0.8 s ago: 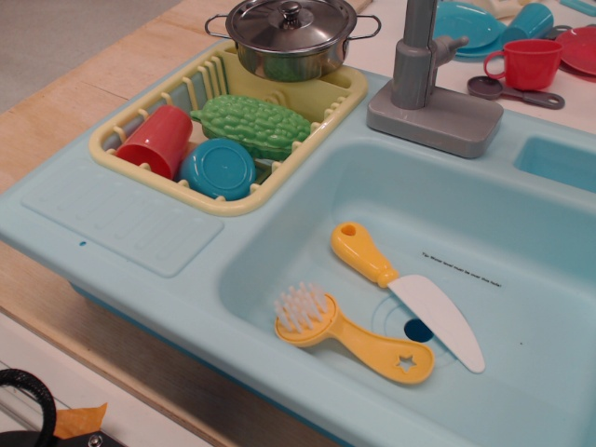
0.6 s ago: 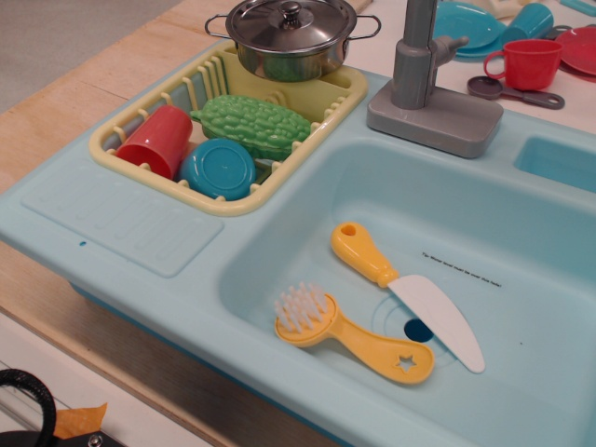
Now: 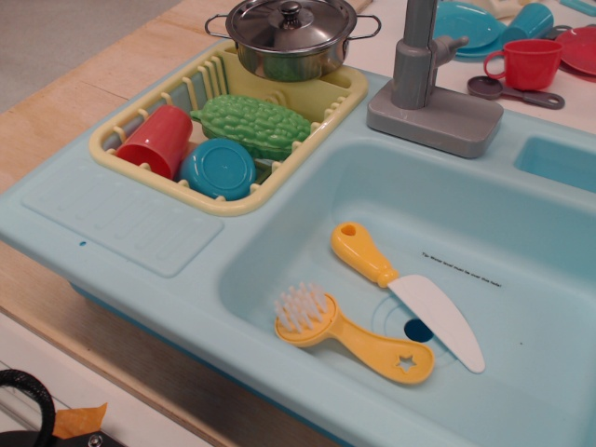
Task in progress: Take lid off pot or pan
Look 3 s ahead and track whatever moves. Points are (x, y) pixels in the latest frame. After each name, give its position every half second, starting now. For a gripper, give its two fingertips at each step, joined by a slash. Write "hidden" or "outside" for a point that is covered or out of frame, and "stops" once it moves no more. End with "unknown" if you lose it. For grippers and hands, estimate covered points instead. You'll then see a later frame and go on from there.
steel pot lid: (291, 22) (291, 22) (289, 20) (281, 21) (241, 41) (194, 64) (166, 78)
black robot gripper: outside (239, 8)/(306, 15) (255, 20)/(294, 22) (260, 28)/(286, 29) (221, 49)/(252, 49) (174, 75)/(210, 73) (145, 90)/(185, 87)

